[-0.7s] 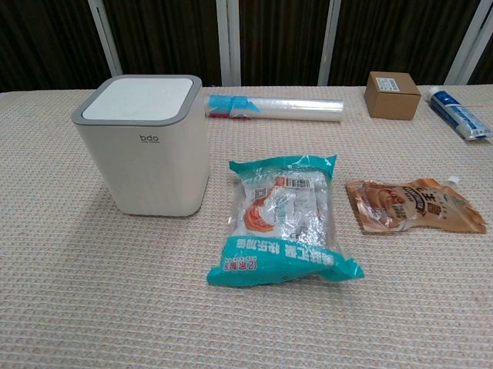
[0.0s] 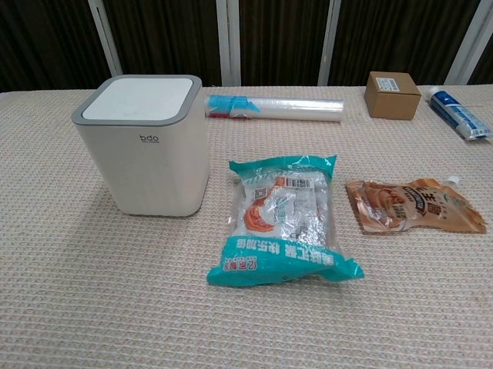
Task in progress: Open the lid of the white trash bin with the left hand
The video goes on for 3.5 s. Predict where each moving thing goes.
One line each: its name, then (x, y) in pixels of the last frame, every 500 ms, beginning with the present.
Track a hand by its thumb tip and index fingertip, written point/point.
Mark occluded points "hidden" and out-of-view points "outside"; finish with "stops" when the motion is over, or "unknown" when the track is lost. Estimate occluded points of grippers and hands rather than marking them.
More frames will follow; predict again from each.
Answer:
white trash bin lid: (139, 98) (139, 98) (139, 98) (139, 98) (141, 99) (143, 99) (140, 92) (146, 62)
left robot hand: outside outside outside (58, 107)/(104, 87) (79, 116)/(121, 98) (105, 127)/(142, 112) (98, 119)/(137, 95) outside

